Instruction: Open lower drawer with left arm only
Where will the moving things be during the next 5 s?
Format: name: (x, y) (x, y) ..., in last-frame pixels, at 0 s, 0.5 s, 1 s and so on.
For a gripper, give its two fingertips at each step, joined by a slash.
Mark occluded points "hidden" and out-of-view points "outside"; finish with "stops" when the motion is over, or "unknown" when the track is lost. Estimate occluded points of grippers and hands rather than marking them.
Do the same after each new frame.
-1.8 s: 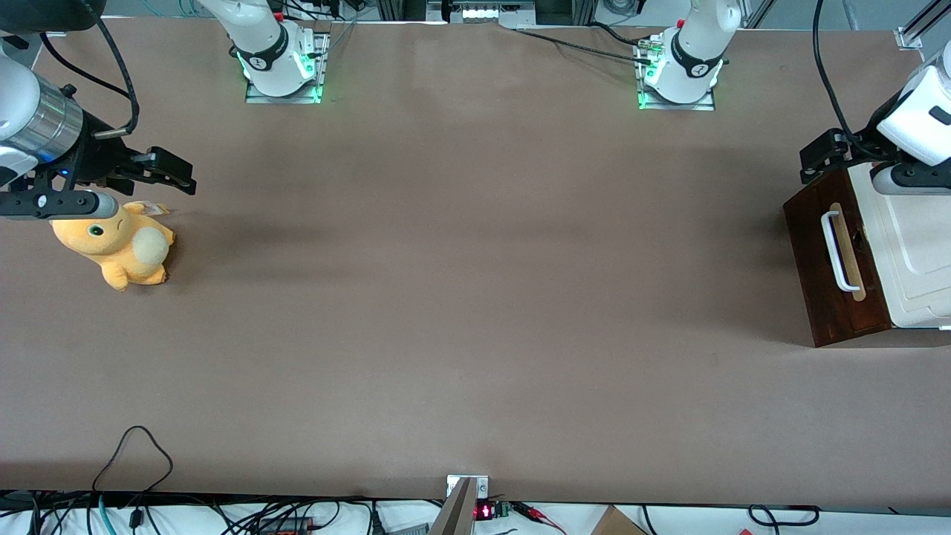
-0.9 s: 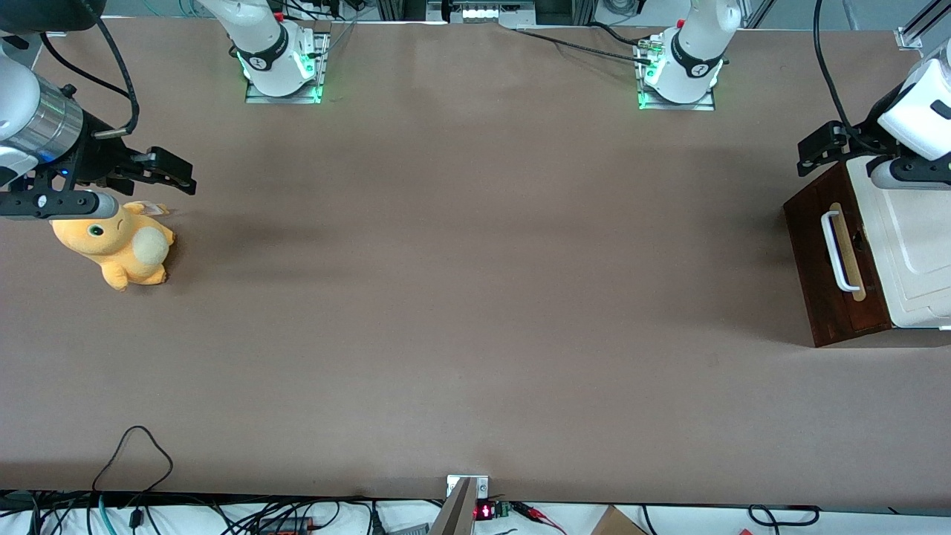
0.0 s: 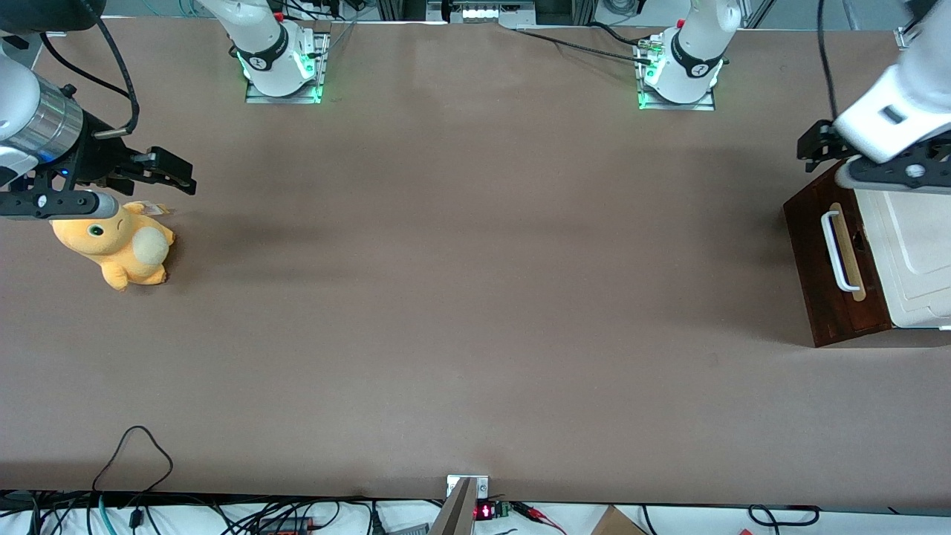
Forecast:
gripper: (811, 166)/(883, 170) (783, 185)/(849, 174) (770, 196)/(815, 181) (770, 214)/(805, 202) (810, 238)/(844, 229) (823, 248)/(858, 242) (824, 248)/(856, 243) (829, 248)/(856, 244) (834, 247)/(856, 244) stops

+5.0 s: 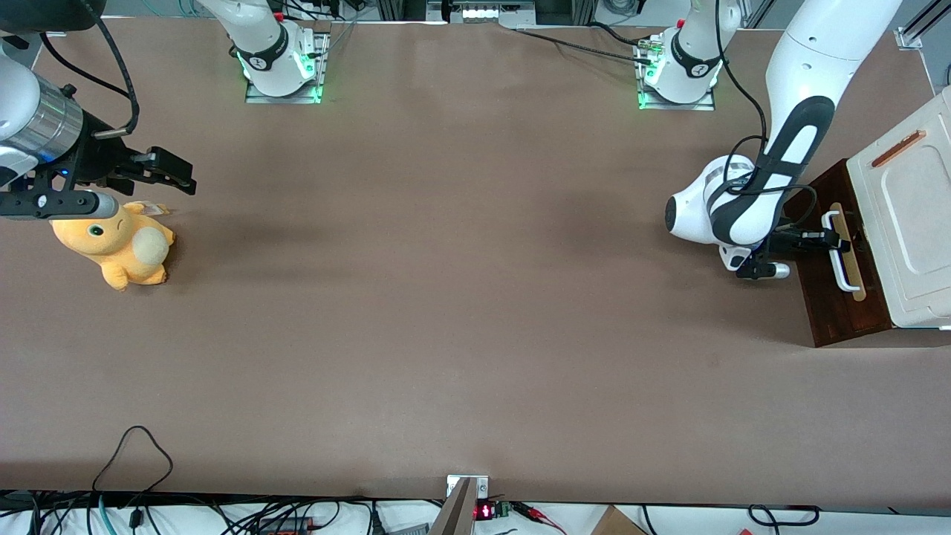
dark wooden drawer with white handle: (853, 253) (849, 253) (846, 253) (836, 253) (825, 254) stops
gripper: (841, 248)/(851, 247) (842, 249)/(850, 247) (836, 250)/(844, 249) (802, 253)/(810, 252) (794, 254)/(801, 252) (783, 255)/(791, 253) (760, 256)/(788, 252) (728, 252)/(771, 242) (725, 243)/(782, 232) (778, 212)/(840, 208) (801, 202)/(863, 203)

